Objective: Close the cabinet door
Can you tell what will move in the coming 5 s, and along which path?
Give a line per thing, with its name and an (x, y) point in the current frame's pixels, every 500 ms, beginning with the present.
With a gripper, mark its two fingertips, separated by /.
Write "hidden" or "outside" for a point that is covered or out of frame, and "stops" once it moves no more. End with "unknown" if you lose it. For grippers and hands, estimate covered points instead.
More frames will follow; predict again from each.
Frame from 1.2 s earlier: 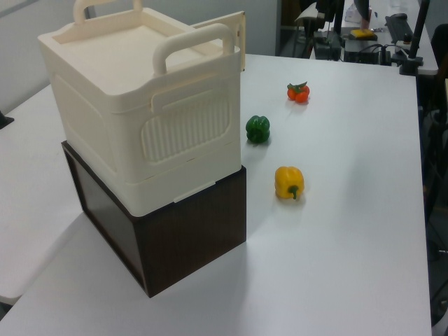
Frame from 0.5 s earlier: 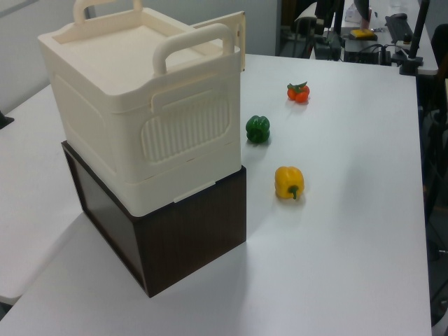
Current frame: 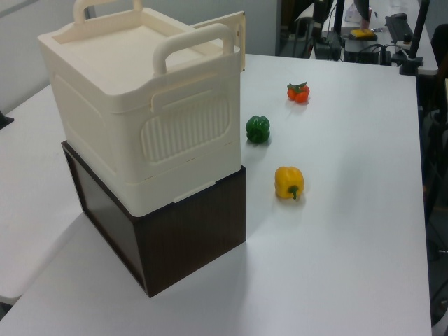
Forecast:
cream cabinet door: (211, 53) (211, 53) (211, 53) (211, 53) (213, 54) (217, 56) (221, 59) (224, 65) (220, 72) (212, 80) (204, 83)
gripper: (314, 38)/(313, 38) (280, 19)/(280, 19) (251, 8)/(250, 8) (232, 24)/(232, 23) (227, 31)/(226, 30) (229, 43)/(229, 43) (232, 54)/(232, 54) (231, 61)/(231, 61) (227, 72)/(227, 71) (224, 81)/(224, 81) (215, 81)/(215, 80)

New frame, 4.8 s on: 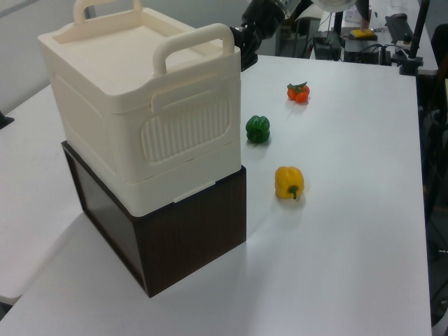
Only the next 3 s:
gripper: (219, 82)/(219, 82) (210, 81)/(210, 81) (215, 88)/(214, 88) (274, 93)/(269, 94) (320, 56)/(307, 63) (321, 41)/(309, 48) (312, 41)/(305, 49)

